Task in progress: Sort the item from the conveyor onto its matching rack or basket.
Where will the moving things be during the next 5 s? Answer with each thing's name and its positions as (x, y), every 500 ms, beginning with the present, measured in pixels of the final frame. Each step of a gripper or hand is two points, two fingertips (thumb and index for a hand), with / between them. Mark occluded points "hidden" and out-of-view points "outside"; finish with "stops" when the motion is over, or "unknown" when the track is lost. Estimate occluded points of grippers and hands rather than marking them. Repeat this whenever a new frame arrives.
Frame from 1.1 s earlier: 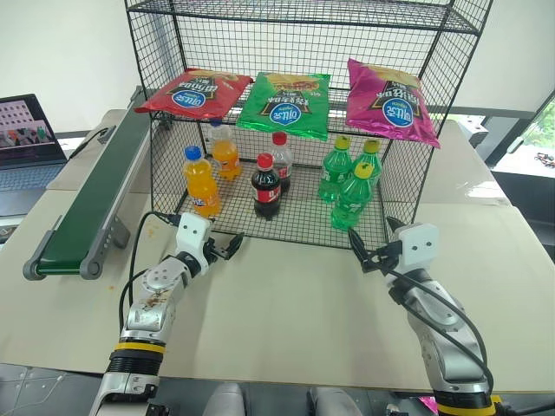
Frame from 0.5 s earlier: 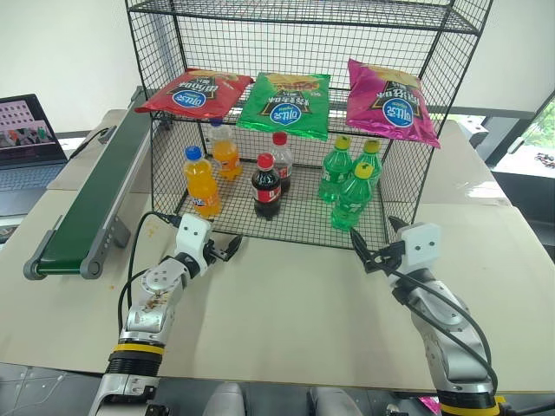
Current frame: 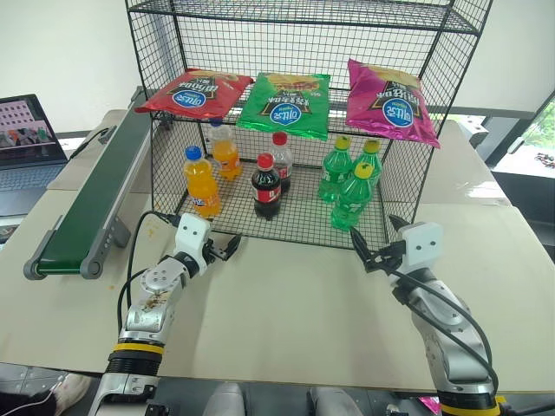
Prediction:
red chip bag: (196, 94) (138, 99) (86, 99) (135, 97) (121, 128) (109, 150) (95, 175) (76, 208) (56, 247) (54, 252) (127, 120)
left gripper: (240, 234)/(210, 221) (241, 232)/(210, 220) (240, 230)/(210, 217) (228, 230)/(197, 217) (157, 238)/(138, 233) (53, 253)/(60, 265) (36, 273)/(49, 298) (33, 260)/(45, 288) (33, 258)/(43, 283) (38, 264)/(40, 270) (129, 97)/(131, 105)
right gripper: (350, 227)/(388, 215) (350, 228)/(388, 216) (349, 228)/(387, 216) (345, 222)/(383, 209) (312, 221)/(341, 194) (258, 242)/(268, 193) (250, 254)/(248, 195) (250, 251)/(248, 193) (250, 248)/(249, 190) (249, 241)/(251, 185) (278, 184)/(307, 148)
human hand: outside (84, 79)/(106, 113) (61, 93)/(72, 104) (112, 102)/(119, 114) (90, 126)/(92, 145) outside outside outside outside outside outside

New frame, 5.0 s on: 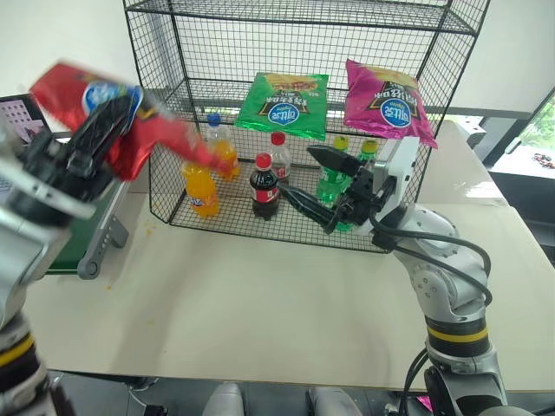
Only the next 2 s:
red chip bag: (127, 120) (195, 107) (199, 94) stops
left gripper: (129, 97)/(131, 105) (184, 112)/(186, 118) (188, 87)/(190, 93) (187, 116)/(183, 126) (182, 146)/(171, 160)
right gripper: (278, 184)/(307, 148) (294, 159)/(336, 126) (287, 144)/(333, 107) (290, 162)/(334, 129) (297, 185)/(336, 160)

